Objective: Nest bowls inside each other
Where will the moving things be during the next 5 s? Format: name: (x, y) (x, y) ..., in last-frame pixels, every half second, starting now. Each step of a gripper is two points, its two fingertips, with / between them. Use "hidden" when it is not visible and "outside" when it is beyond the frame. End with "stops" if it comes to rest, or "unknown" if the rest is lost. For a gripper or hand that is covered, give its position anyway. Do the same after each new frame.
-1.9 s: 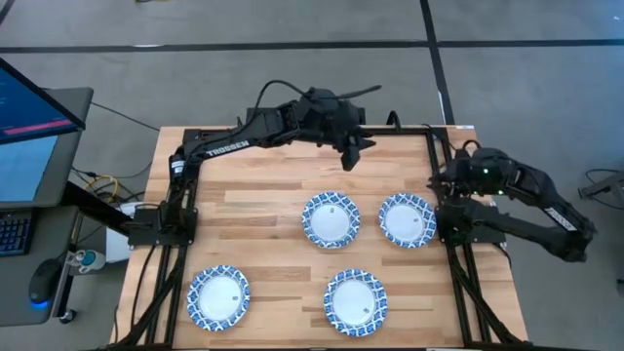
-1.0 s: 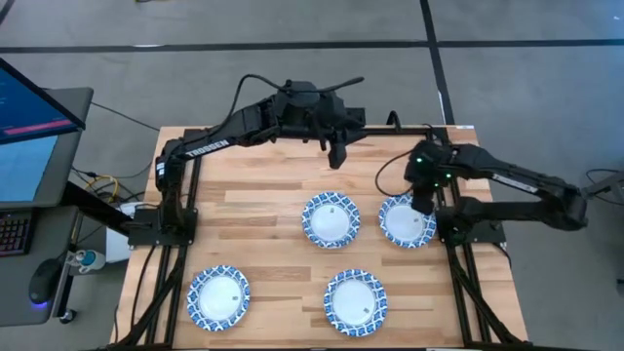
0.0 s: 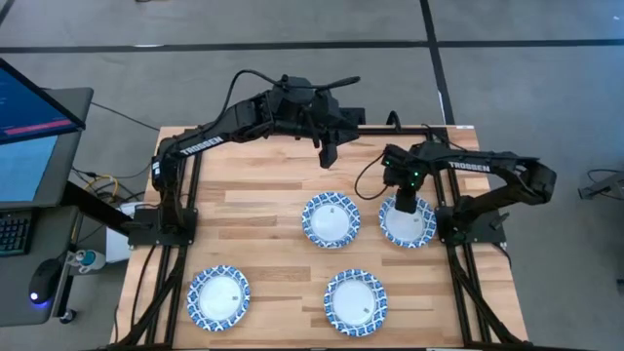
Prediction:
blue patterned paper bowl: (331, 219) (331, 219) (331, 219) (331, 219) (331, 219) (331, 219) (331, 219) (330, 219) (321, 214) stops
blue patterned paper bowl: (408, 220) (408, 220) (408, 220) (408, 220) (408, 220) (408, 216) (392, 211) (363, 206) (339, 210) (322, 199) (321, 205)
robot's left gripper: (356, 128)/(358, 136) (356, 127)/(358, 135) (357, 126)/(359, 134) (357, 126)/(359, 134) (357, 126)/(358, 134) (356, 124)/(357, 132) (336, 108)/(340, 117) (324, 104)/(327, 112) (306, 104)/(310, 112) (300, 102)/(305, 111) (289, 106)/(292, 115)
robot's right gripper: (400, 198)/(401, 192) (402, 199)/(402, 193) (402, 196)/(402, 188) (401, 199)/(401, 186) (399, 202)/(400, 191) (401, 205)/(402, 198) (391, 193)/(391, 193) (364, 185)/(364, 184) (341, 190)/(341, 190) (323, 178)/(323, 178) (319, 184)/(319, 182)

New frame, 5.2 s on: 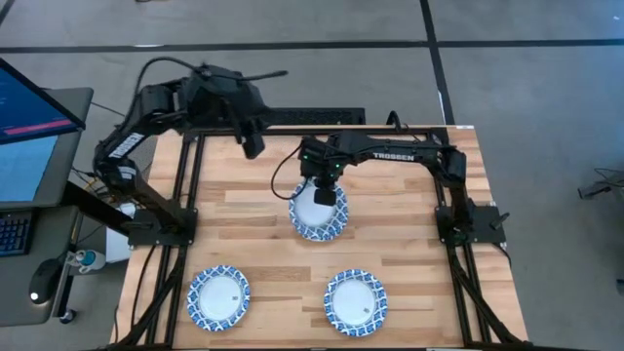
blue patterned paper bowl: (355, 302) (355, 302) (355, 302) (355, 302) (355, 302) (355, 302) (355, 302) (357, 298) (355, 285) (337, 232) (325, 207)
robot's left gripper: (274, 113)/(277, 122) (249, 126)/(252, 135) (253, 167)/(253, 175) (260, 180)/(260, 187) (261, 192)/(259, 199) (258, 202)/(256, 210) (253, 209)/(251, 217) (250, 210)/(247, 218) (243, 202)/(240, 210) (240, 199)/(238, 206) (235, 197)/(233, 205)
robot's right gripper: (319, 186)/(319, 182) (317, 194)/(318, 185) (323, 199)/(324, 188) (333, 217)/(332, 207) (330, 234)/(328, 225) (358, 275)/(355, 266) (357, 278)/(356, 268) (358, 275)/(357, 268) (366, 267)/(366, 267) (351, 226)/(351, 226) (339, 189)/(339, 189)

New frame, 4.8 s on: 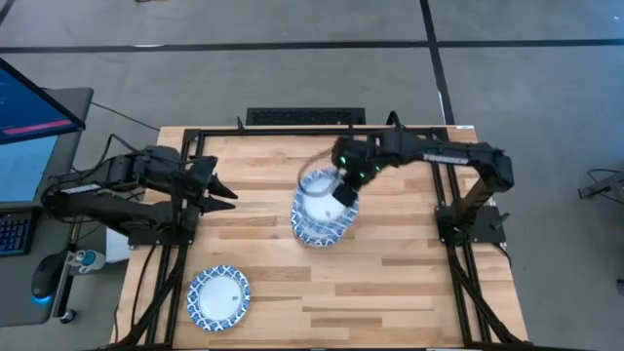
blue patterned paper bowl: (327, 201) (323, 215) (322, 220) stops
robot's left gripper: (238, 198)/(236, 206) (232, 197)/(230, 205) (224, 203)/(223, 209) (221, 207)/(220, 213) (209, 215)/(209, 221) (206, 235)/(205, 241) (207, 257)/(203, 264) (216, 263)/(213, 270) (230, 272)/(228, 279) stops
robot's right gripper: (346, 187)/(347, 187) (337, 198)/(338, 198) (332, 200)/(334, 197) (328, 202)/(330, 195) (319, 216)/(325, 205) (278, 242)/(280, 229) (278, 235)/(281, 222) (277, 235)/(280, 223) (278, 240)/(281, 228) stops

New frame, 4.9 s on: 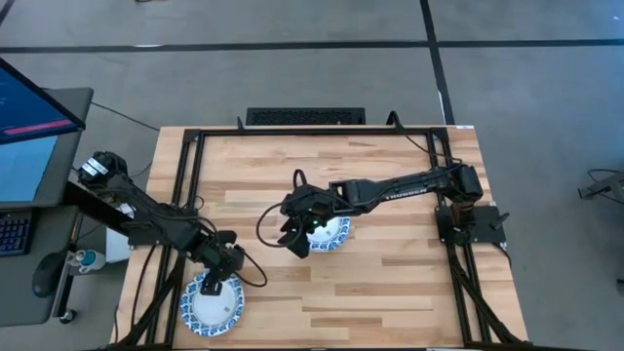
blue patterned paper bowl: (212, 303) (206, 308) (204, 309) (204, 309) (204, 309) (207, 311) (220, 319) (261, 279) (302, 239) (314, 229) (321, 214)
robot's left gripper: (232, 270)/(230, 277) (230, 276)/(228, 284) (226, 282)/(223, 289) (227, 281)/(224, 289) (230, 280)/(225, 291) (226, 287)/(223, 296) (234, 296)/(234, 296) (269, 274)/(269, 274) (299, 215)/(299, 215) (314, 202)/(314, 202) (313, 195)/(313, 195)
robot's right gripper: (279, 243)/(282, 231) (279, 243)/(282, 231) (278, 241)/(281, 228) (278, 240)/(281, 228) (278, 239)/(281, 227) (280, 240)/(283, 227) (287, 240)/(290, 228) (316, 211)/(319, 197) (349, 227)/(349, 213) (356, 228)/(354, 215) (363, 226)/(360, 213)

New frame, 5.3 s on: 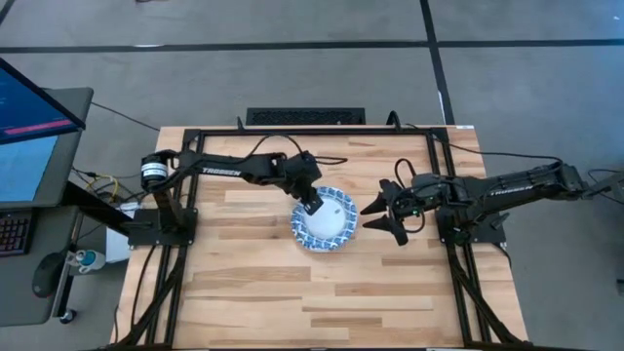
robot's left gripper: (317, 199)/(317, 199) (314, 196)/(316, 200) (318, 190)/(321, 194) (317, 174)/(320, 179) (316, 186)/(318, 193) (296, 161)/(296, 169) (282, 191)/(280, 199) (281, 201)/(278, 207) (278, 203)/(275, 210) (271, 212)/(268, 217) (231, 225)/(222, 231)
robot's right gripper: (363, 226)/(360, 213) (362, 225)/(360, 213) (362, 225)/(360, 213) (362, 225)/(360, 214) (361, 224)/(359, 213) (392, 217)/(385, 204) (399, 212)/(393, 199) (393, 216)/(387, 204) (393, 224)/(386, 212) stops

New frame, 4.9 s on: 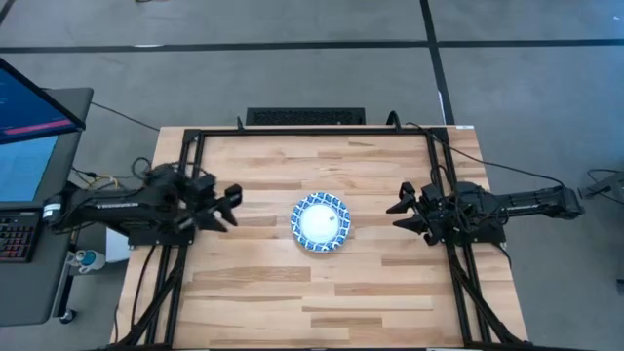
robot's left gripper: (240, 224)/(232, 229) (233, 232)/(226, 239) (226, 245)/(218, 251) (241, 234)/(234, 241) (245, 231)/(239, 238) (245, 232)/(240, 239) (245, 232)/(240, 240) (251, 221)/(248, 229) (253, 212)/(251, 220) (253, 213)/(251, 221) (251, 207)/(250, 215)

